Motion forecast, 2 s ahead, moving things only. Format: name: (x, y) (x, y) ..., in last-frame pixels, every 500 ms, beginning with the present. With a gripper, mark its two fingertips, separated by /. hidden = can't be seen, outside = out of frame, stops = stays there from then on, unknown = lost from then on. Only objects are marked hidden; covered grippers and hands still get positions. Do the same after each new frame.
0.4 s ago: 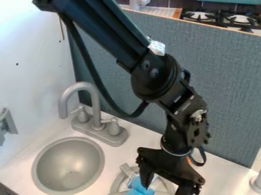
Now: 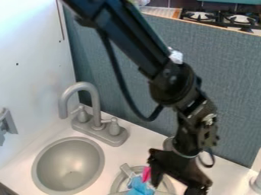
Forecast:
can of peaches: (177, 156) (177, 156) (172, 153) (159, 148) (146, 142)
black robot gripper: (155, 187)/(187, 193) (191, 172)/(217, 183) (188, 162)/(210, 172) (166, 156)/(189, 167) (145, 151)/(168, 162)

